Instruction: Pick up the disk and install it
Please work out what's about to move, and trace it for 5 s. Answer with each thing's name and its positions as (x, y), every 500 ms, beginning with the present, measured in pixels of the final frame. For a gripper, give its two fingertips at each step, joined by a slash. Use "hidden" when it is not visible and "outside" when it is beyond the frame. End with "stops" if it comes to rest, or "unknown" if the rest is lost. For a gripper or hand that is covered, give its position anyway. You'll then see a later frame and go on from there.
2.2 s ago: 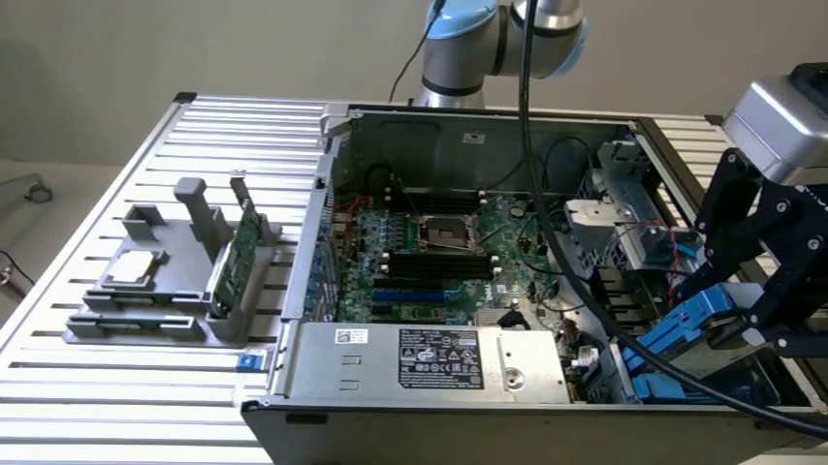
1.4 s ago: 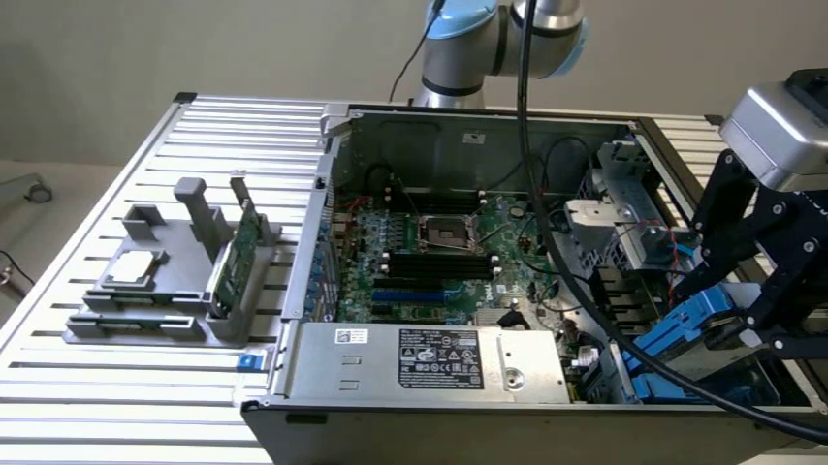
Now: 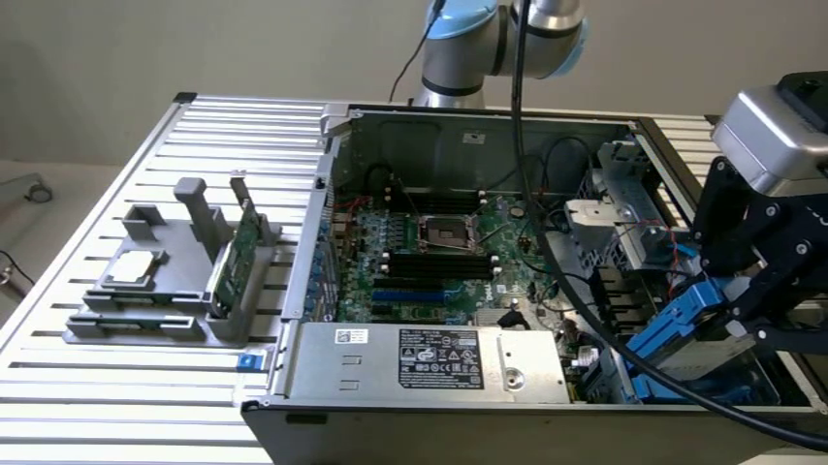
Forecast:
hard disk in blue caddy: (687, 340) (685, 339) (682, 337) (681, 333) (681, 332) (681, 338) (681, 351) (681, 365) stops
gripper: (689, 306)/(705, 335) (683, 306)/(699, 335) (681, 302)/(698, 331) (679, 296)/(695, 325) (679, 295)/(694, 323) (679, 295)/(695, 323) (677, 289)/(699, 329) (676, 282)/(705, 334) (676, 282)/(705, 334) (677, 286)/(702, 331) (684, 301)/(692, 315)

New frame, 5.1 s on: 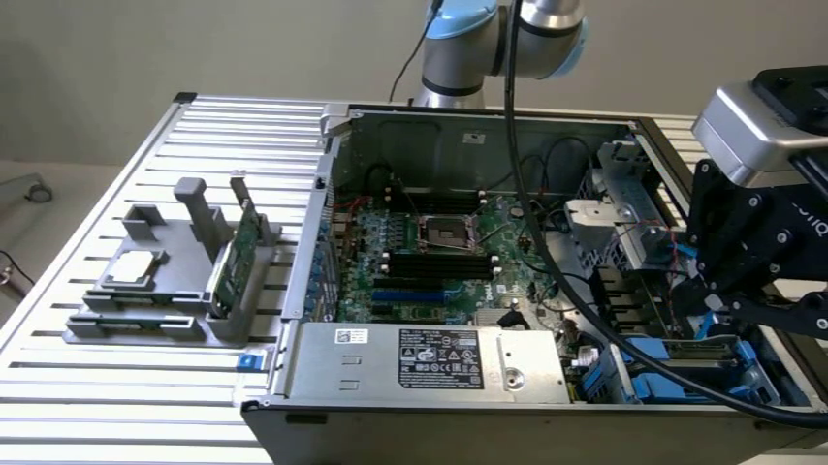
gripper: (685, 302)/(691, 314) (688, 307)/(688, 308) (688, 307)/(688, 308) (688, 307)/(688, 308) (682, 298)/(694, 319) (679, 288)/(700, 328) stops

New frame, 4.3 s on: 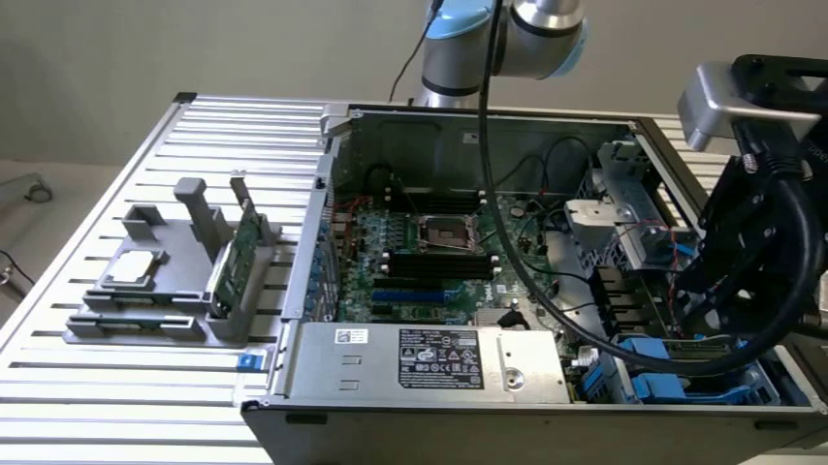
gripper: (689, 290)/(696, 328) (692, 292)/(694, 329) (695, 294)/(693, 330) (697, 296)/(691, 331) (700, 299)/(689, 332) (702, 302)/(688, 332) (705, 306)/(686, 333) (707, 310)/(684, 335) (707, 315)/(681, 337) (708, 321)/(679, 340) (709, 326)/(677, 343)

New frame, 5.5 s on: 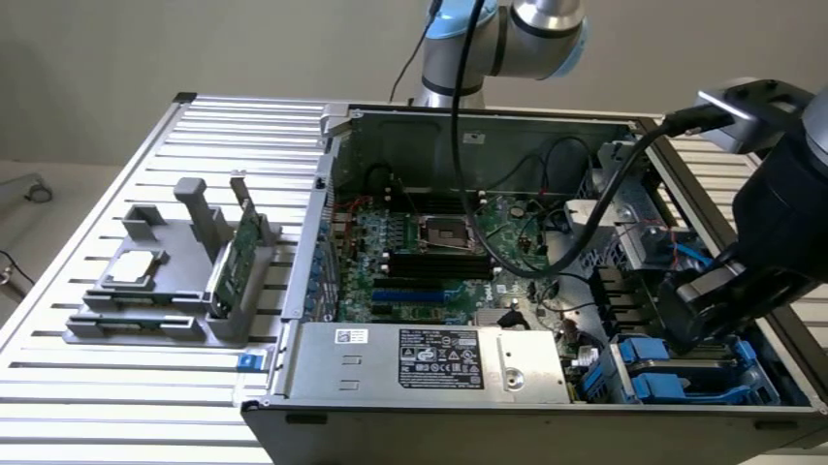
gripper: (711, 330)/(677, 344) (714, 333)/(677, 344) (717, 336)/(677, 344) (719, 339)/(677, 343) (721, 343)/(678, 343) (723, 347)/(678, 343) (724, 350)/(678, 344) (724, 354)/(677, 344) stops

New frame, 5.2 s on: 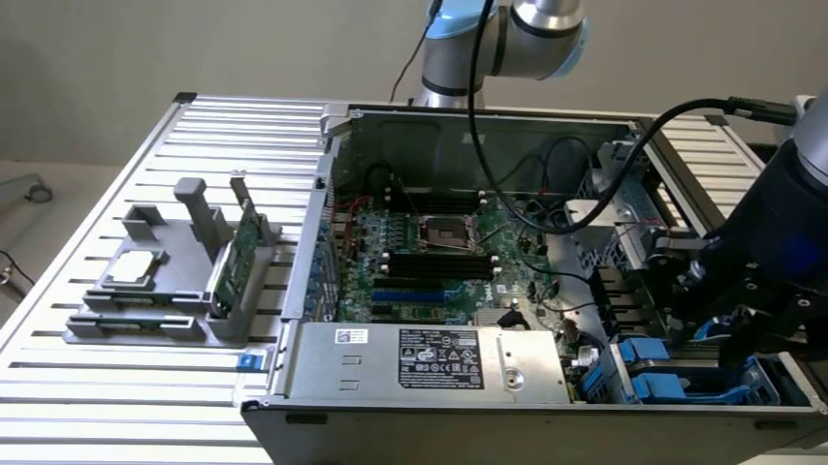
gripper: (724, 359)/(677, 342) (729, 358)/(682, 341) (734, 358)/(687, 340) (740, 357)/(692, 339) (744, 357)/(697, 338) (748, 357)/(701, 337) (751, 357)/(704, 336) (754, 357)/(707, 335) (757, 358)/(710, 335) (759, 359)/(713, 335) (760, 365)/(715, 340)

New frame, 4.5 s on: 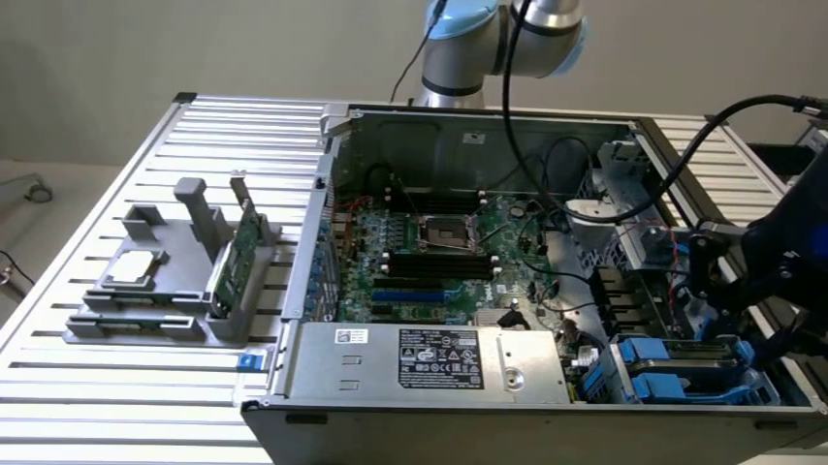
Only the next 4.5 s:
gripper: (759, 359)/(713, 335) (760, 365)/(715, 340) (758, 367)/(714, 341) (757, 366)/(714, 339) (759, 361)/(715, 334) (756, 357)/(713, 330) (748, 350)/(718, 330) (750, 348)/(721, 328) (746, 341)/(732, 332) (747, 339)/(738, 333)

